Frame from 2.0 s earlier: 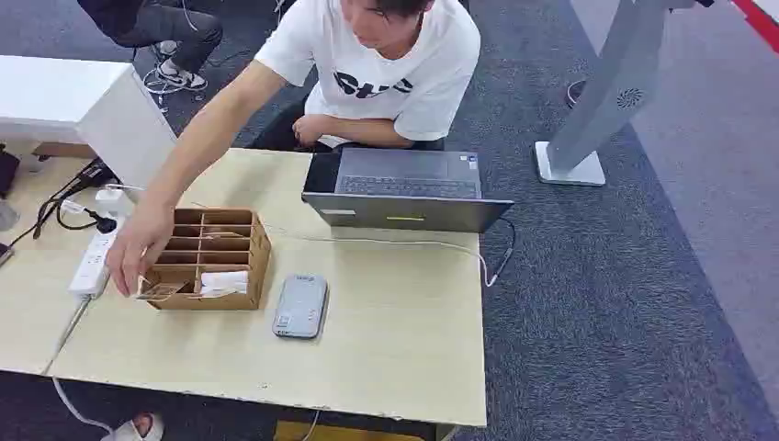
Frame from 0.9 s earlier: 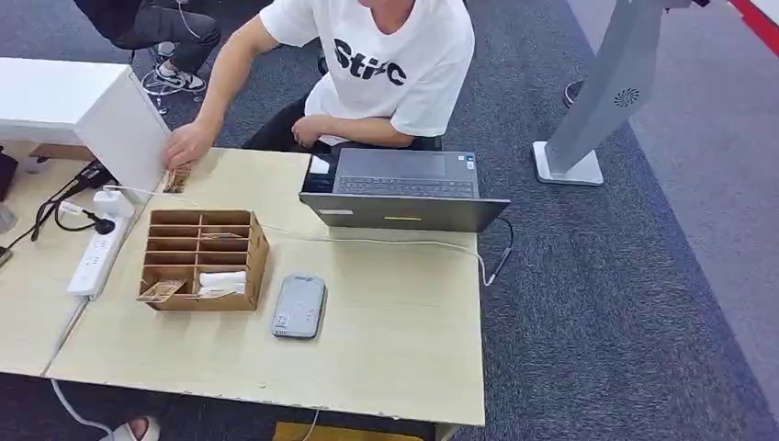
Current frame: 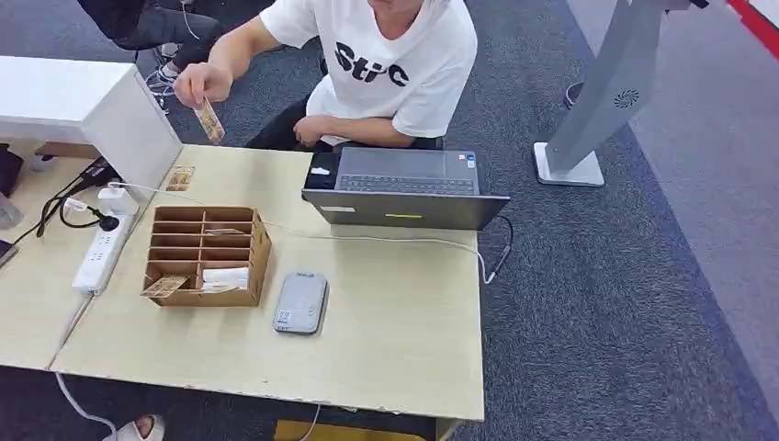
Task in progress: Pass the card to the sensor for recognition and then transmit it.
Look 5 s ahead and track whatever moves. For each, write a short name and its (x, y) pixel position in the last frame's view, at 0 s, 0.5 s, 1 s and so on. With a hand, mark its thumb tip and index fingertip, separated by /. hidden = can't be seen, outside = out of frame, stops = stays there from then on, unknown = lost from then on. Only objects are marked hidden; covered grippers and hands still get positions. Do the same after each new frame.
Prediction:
gold patterned card: (209, 121) (142, 45) (139, 72) (136, 98) (122, 109) (123, 111) (224, 145) (265, 168) (275, 193) (278, 216) (285, 232)
robot hand: outside (58, 95)/(4, 6) (75, 111)/(35, 25) (92, 126)/(67, 45) (93, 120)/(89, 87) (96, 119)/(97, 97) (216, 150)/(206, 127) (261, 172)/(252, 149) (270, 197)/(267, 176) (274, 219)/(273, 199) (282, 234)/(282, 215)
human hand on the left: (207, 96)/(198, 106) (161, 35)/(153, 32) (157, 67)/(152, 63) (153, 100)/(150, 94) (145, 115)/(144, 104) (221, 160)/(214, 157) (240, 168)/(230, 168) (239, 164)/(229, 165) (239, 162)/(231, 165) stops

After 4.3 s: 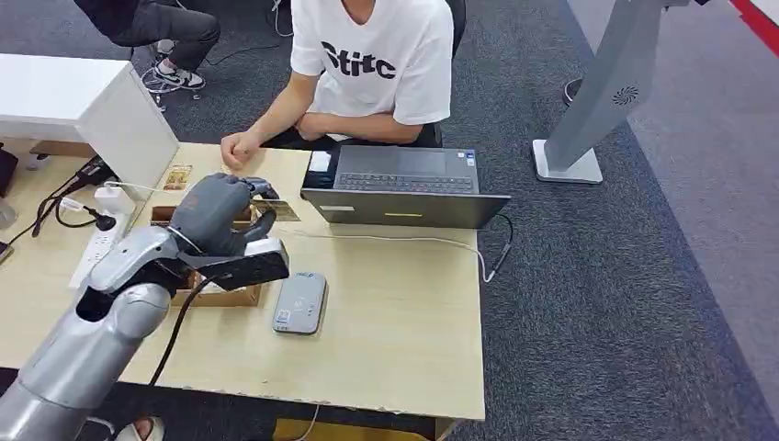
gold patterned card: (275, 210) (282, 225) (289, 241) (296, 257) (297, 274) (298, 284) (282, 264) (214, 184) (147, 130) (136, 125) (155, 136)
robot hand: (270, 213)/(269, 192) (279, 228)/(278, 209) (287, 242)/(288, 225) (296, 257)/(297, 241) (293, 275)/(298, 259) (293, 286)/(299, 270) (278, 266)/(280, 250) (208, 189)/(202, 169) (145, 137)/(132, 115) (136, 133)/(124, 112) (153, 144)/(144, 125)
human hand on the left: (239, 161)/(234, 167) (240, 161)/(235, 167) (241, 161)/(236, 168) (242, 161)/(237, 168) (244, 162)/(238, 168) (245, 162)/(239, 168) (245, 162)/(240, 168) (200, 139)/(193, 145) (150, 118)/(150, 129) (146, 120)/(151, 134) (161, 130)/(165, 142)

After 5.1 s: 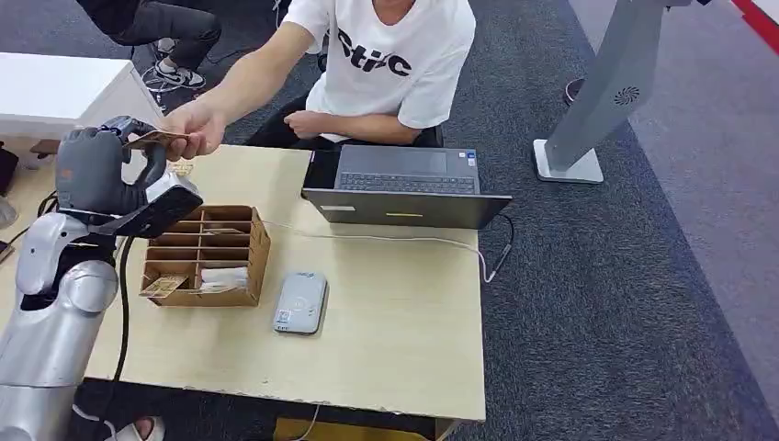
gold patterned card: (158, 138) (195, 156) (232, 174) (247, 182) stops
gold patterned card: (163, 287) hidden hidden hidden hidden hidden hidden hidden hidden hidden (209, 291)
robot hand: (156, 146)/(148, 128) (187, 185)/(172, 140) (219, 224)/(195, 152) (225, 256)/(205, 174) (214, 282)/(207, 201) (203, 309)/(209, 229) (202, 319)/(208, 244) (207, 319)/(208, 251) (211, 319)/(211, 256) (208, 317)/(210, 265) (203, 303)/(203, 281)
human hand on the left: (164, 132)/(168, 144) (222, 145)/(235, 148) (279, 158)/(302, 152) (302, 164)/(328, 154) (302, 165)/(327, 156) (302, 166)/(325, 158) (297, 175)/(290, 182) (301, 183)/(321, 152) (301, 183)/(315, 164) stops
human hand on the right: (285, 119)/(298, 135) (292, 119)/(301, 133) (299, 118)/(304, 131) (302, 118)/(306, 130) (302, 118)/(306, 130) (302, 117)/(307, 129) (296, 118)/(302, 133) (298, 118)/(304, 132) stops

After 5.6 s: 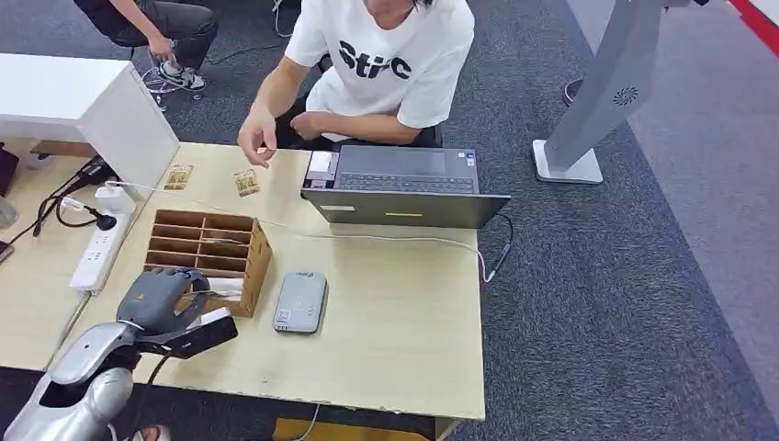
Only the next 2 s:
gold patterned card: (204, 292) (207, 287) (182, 242) (163, 231) (148, 223)
robot hand: (202, 296)/(203, 283) (202, 292)/(203, 278) (175, 249)/(168, 234) (151, 240)/(146, 224) (135, 234)/(133, 220)
human hand on the left: (268, 152)/(267, 166) (196, 158)/(195, 174) (178, 179)/(167, 195) (161, 214)/(146, 226) (150, 219)/(134, 220)

